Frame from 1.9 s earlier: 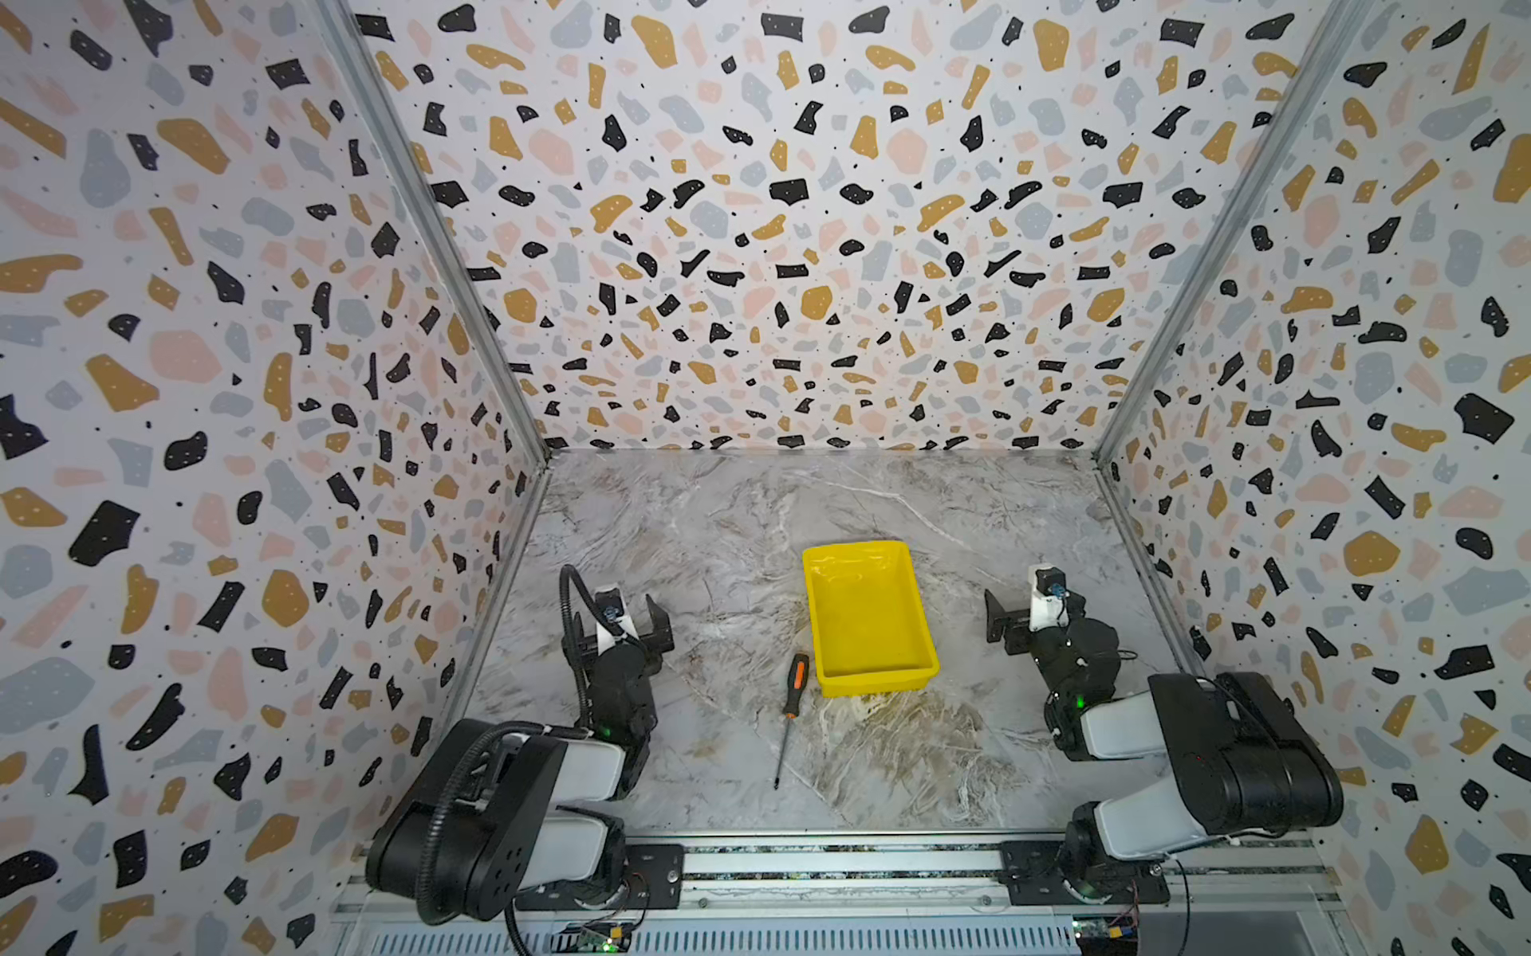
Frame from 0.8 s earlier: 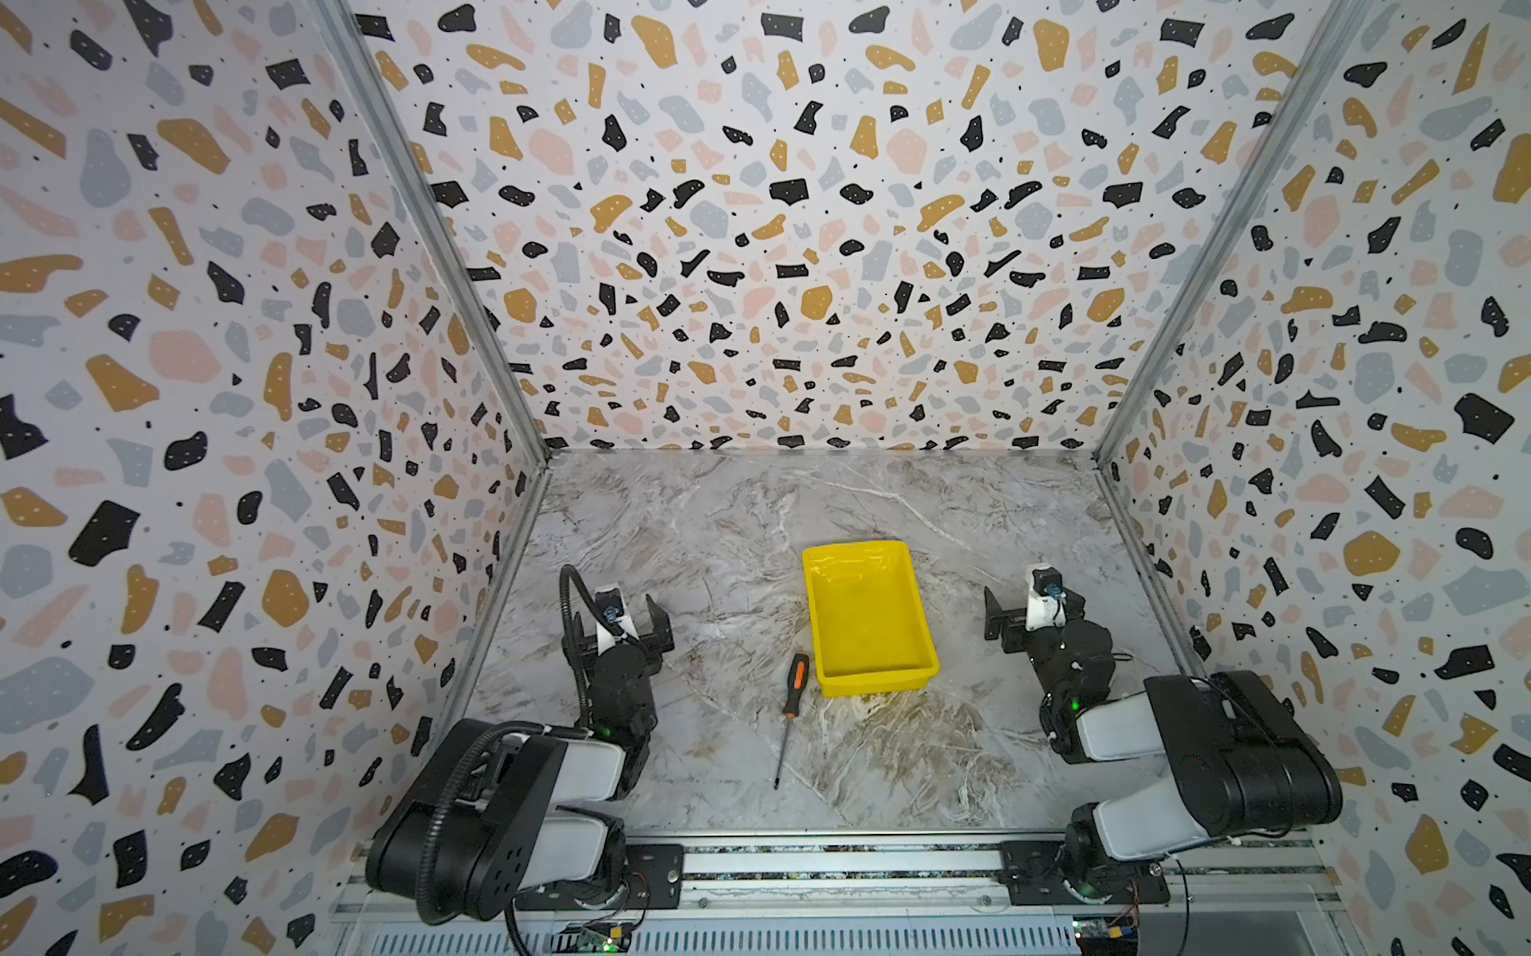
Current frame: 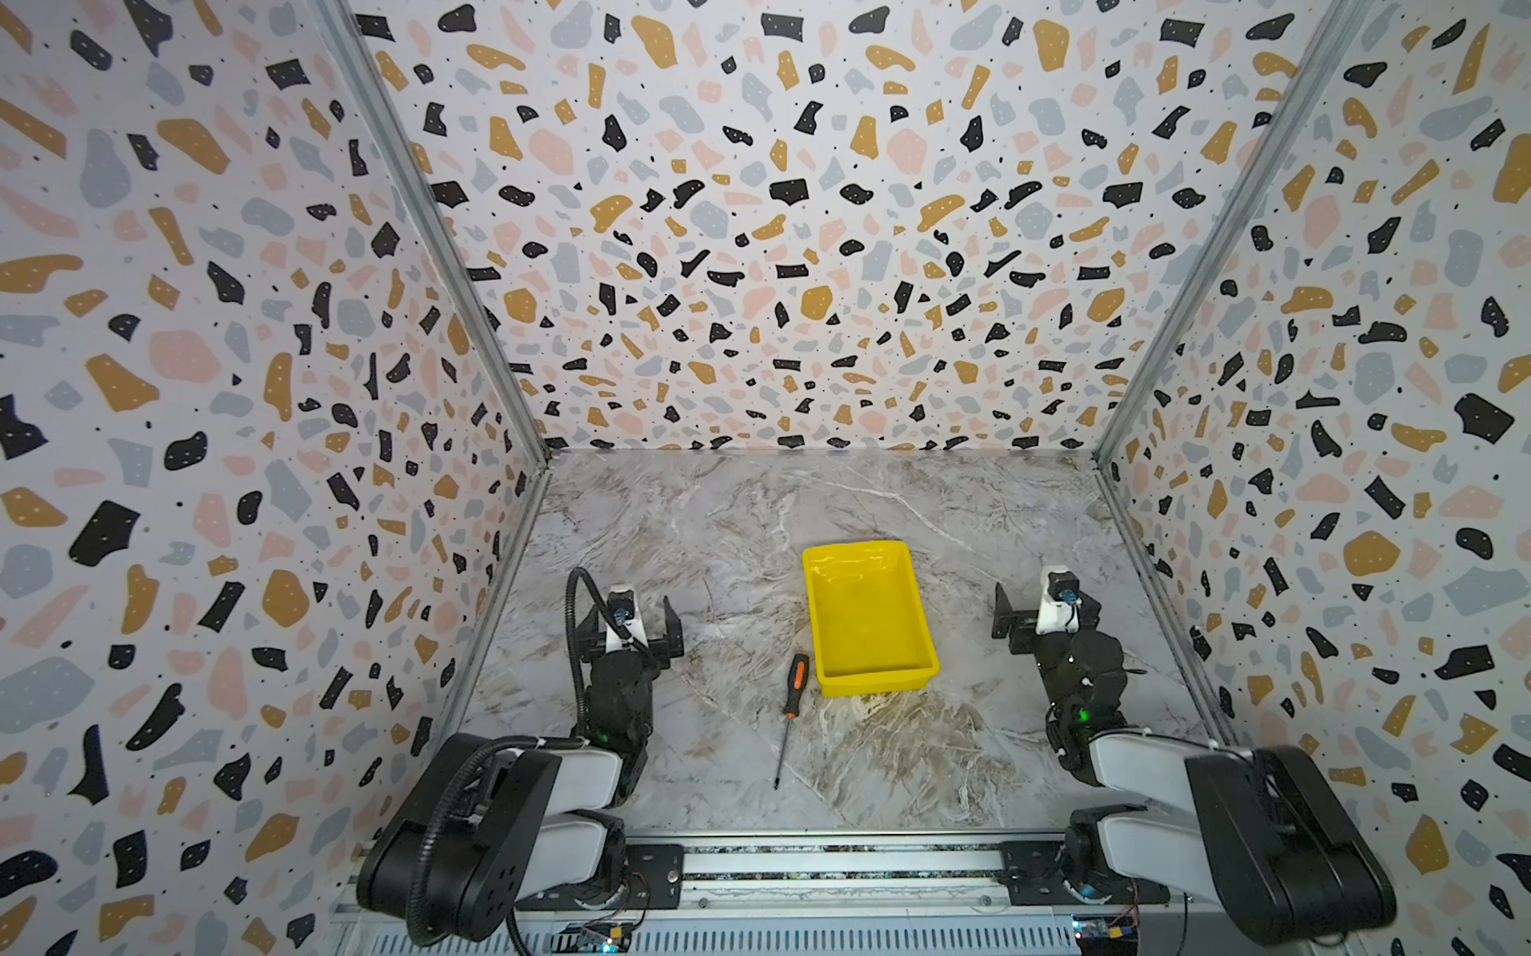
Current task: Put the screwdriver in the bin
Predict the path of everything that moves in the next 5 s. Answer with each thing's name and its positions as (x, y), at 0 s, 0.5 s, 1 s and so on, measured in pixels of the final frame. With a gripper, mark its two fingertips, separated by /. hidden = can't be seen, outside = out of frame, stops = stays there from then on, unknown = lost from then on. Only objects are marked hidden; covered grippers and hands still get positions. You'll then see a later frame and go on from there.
left gripper: (591, 607)/(667, 600) (603, 569)/(679, 562) (598, 602)/(655, 590) (688, 658)/(734, 650) (729, 692)/(767, 691) (760, 696)/(798, 703) (775, 695)/(816, 704) (776, 692)/(816, 701) (758, 676)/(797, 686) (839, 613)/(872, 624) (886, 582)/(917, 594)
right gripper: (998, 583)/(1074, 583) (1036, 605)/(1100, 621) (1019, 629)/(1081, 643) stops

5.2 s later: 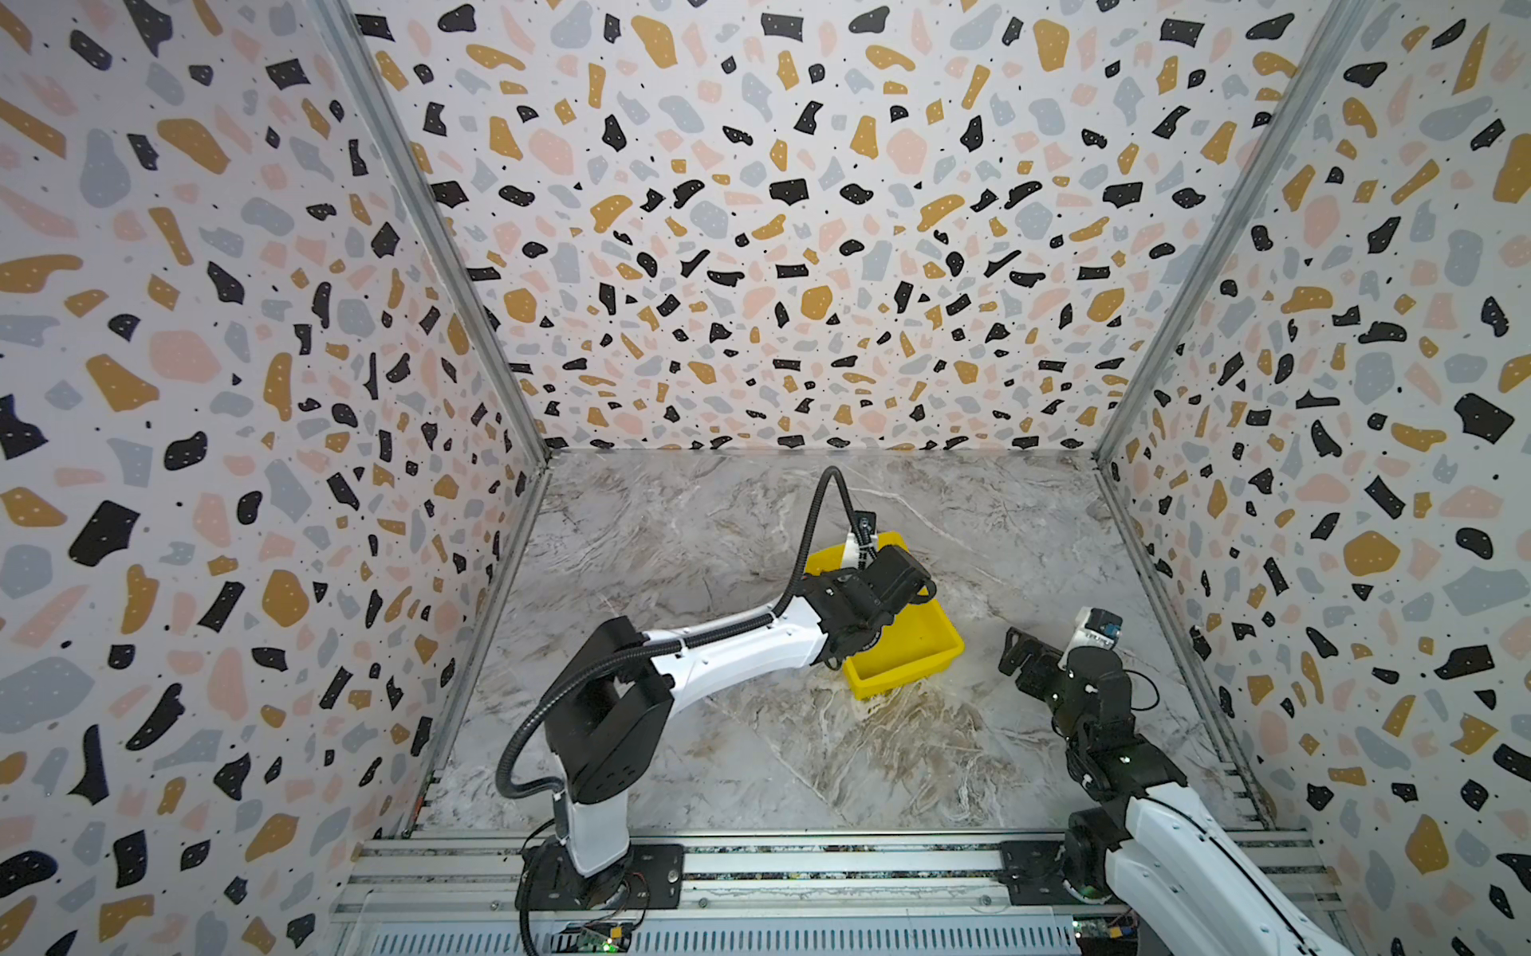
black and orange screwdriver: hidden (888, 614) (902, 609) (884, 617) (858, 624) stops
yellow plastic bin: (885, 614) (878, 609) (880, 609) (857, 612) (837, 617) stops
left gripper: (895, 578)/(926, 590) (873, 583)/(902, 590) (888, 578)/(914, 581) (870, 587)/(901, 589) (801, 597)/(848, 599) (676, 620)/(759, 620) (636, 664)/(722, 650) (636, 667)/(722, 652) (636, 667)/(722, 652) (629, 657)/(715, 641) (573, 637)/(655, 625)
right gripper: (1010, 629)/(1074, 641) (1010, 629)/(1074, 641) (1007, 631)/(1072, 643) (1007, 632)/(1072, 643) (1007, 631)/(1072, 643) (1007, 631)/(1072, 643) (1003, 631)/(1065, 636) (1000, 571)/(1062, 576) (1005, 588)/(1076, 593) stops

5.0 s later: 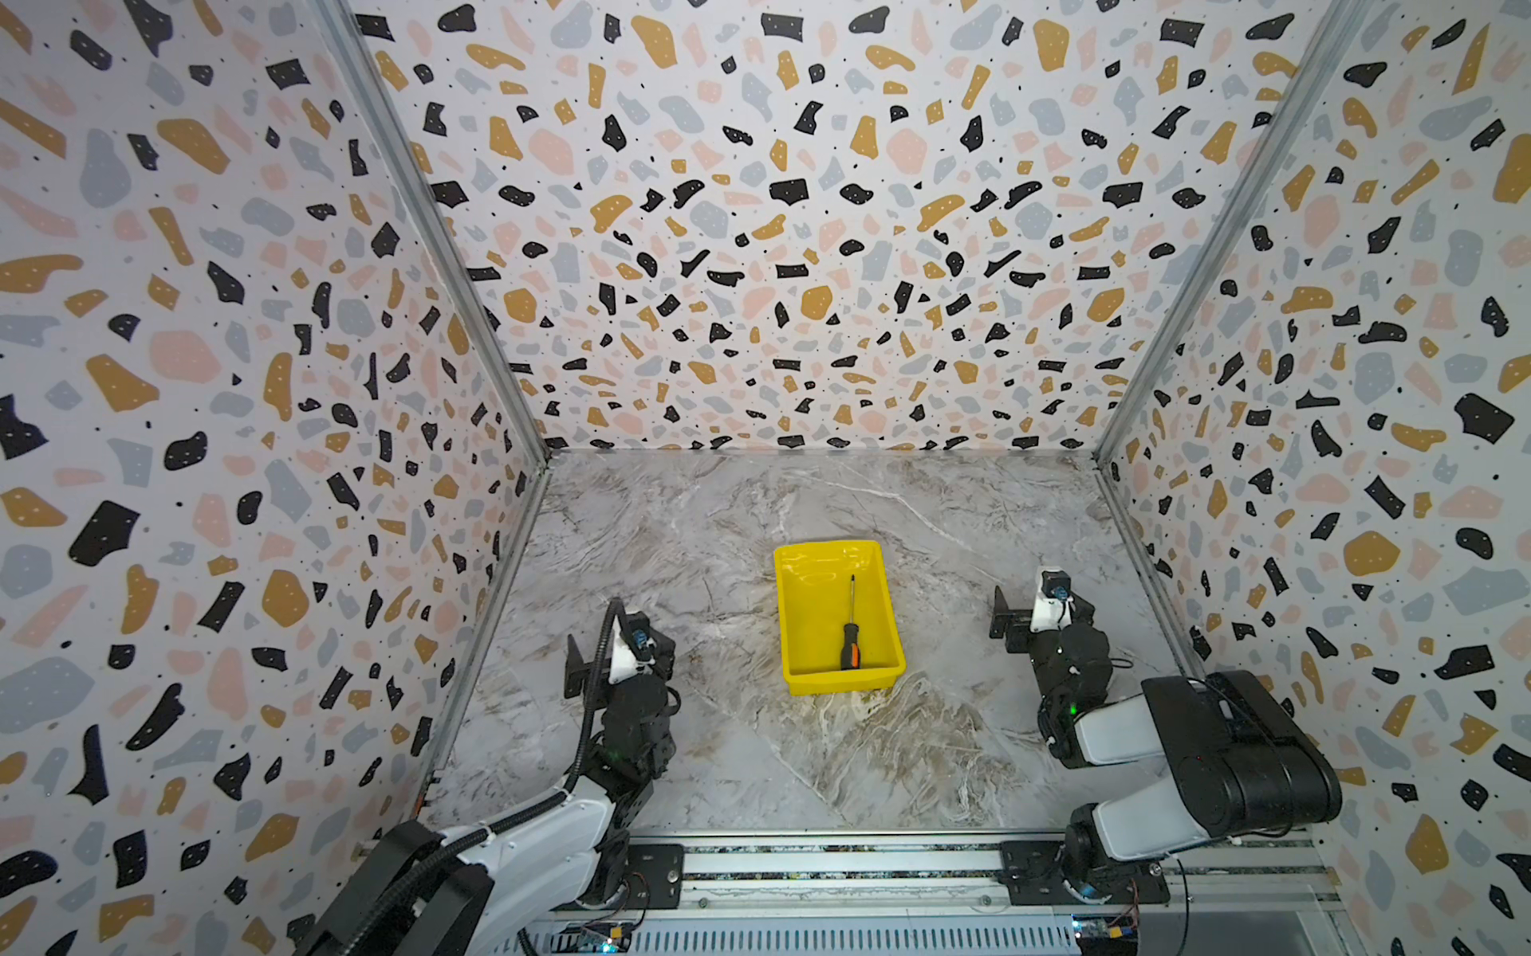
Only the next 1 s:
left gripper: (569, 636)/(651, 624) (536, 636)/(612, 602) (574, 619)/(648, 600)

